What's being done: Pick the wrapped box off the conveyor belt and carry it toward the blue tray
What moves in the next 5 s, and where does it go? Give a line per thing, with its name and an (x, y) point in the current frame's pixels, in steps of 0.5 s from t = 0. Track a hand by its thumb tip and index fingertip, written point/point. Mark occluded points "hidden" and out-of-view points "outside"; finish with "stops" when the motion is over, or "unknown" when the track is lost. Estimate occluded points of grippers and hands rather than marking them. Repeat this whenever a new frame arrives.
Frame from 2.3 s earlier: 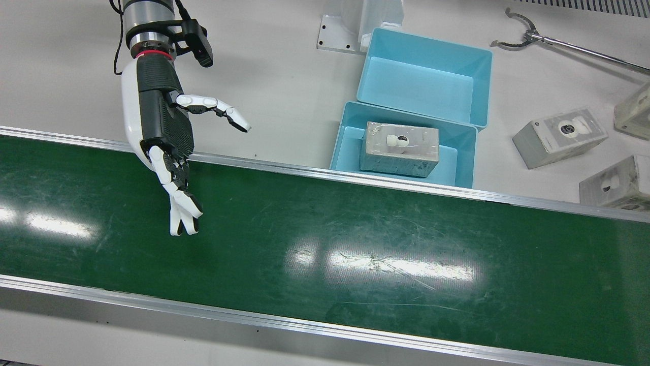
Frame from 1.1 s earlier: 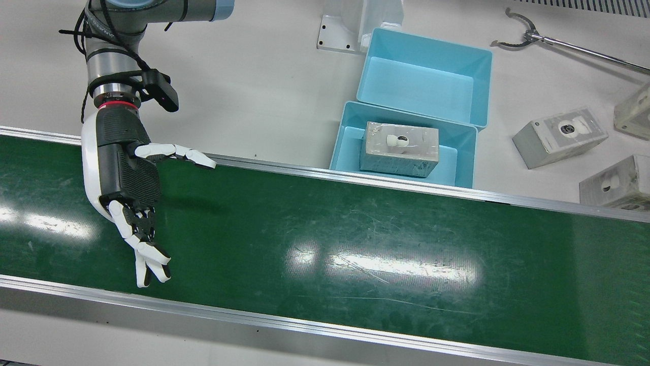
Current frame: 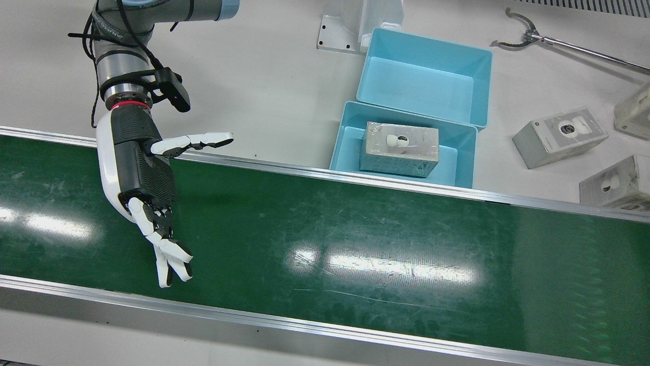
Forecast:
large wrapped box: hidden hidden hidden (645, 274) (635, 269) (624, 264) (606, 259) (582, 256) (558, 252) (532, 249) (510, 245)

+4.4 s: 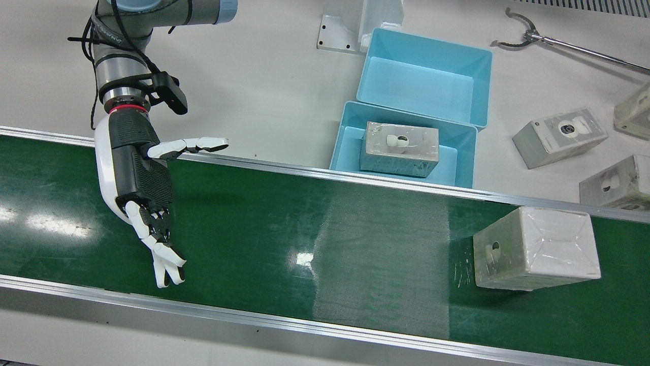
large wrapped box: (535, 249) (513, 246) (487, 242) (460, 239) (437, 235) (412, 232) (385, 228) (358, 224) (330, 220) (301, 217) (275, 213)
small beige box: (640, 112) (640, 112) (640, 112) (640, 112) (640, 112) (638, 115) (634, 121) (630, 127) hidden hidden hidden
five-fingered robot hand: (227, 143)/(184, 263) (232, 145)/(195, 266) (235, 151)/(198, 266) (238, 157)/(199, 265) (238, 147)/(203, 267) (241, 145)/(206, 267) (244, 149)/(210, 266) (248, 153)/(214, 265) stops

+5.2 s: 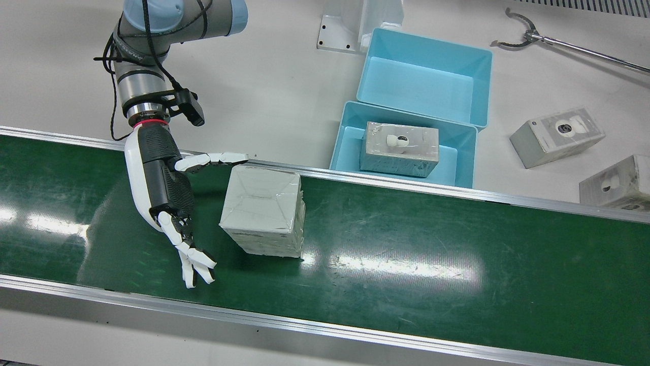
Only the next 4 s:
large wrapped box: (263, 211) (245, 208) (227, 204) (258, 183) (327, 149) (408, 117) (453, 111) (468, 127) (481, 140)
five-fingered robot hand: (247, 158)/(214, 265) (241, 163)/(218, 253) (234, 169)/(222, 241) (258, 153)/(254, 215) (307, 122)/(311, 181) (380, 94)/(397, 153) (428, 77)/(456, 143) (458, 69)/(493, 149) (483, 62)/(525, 154)

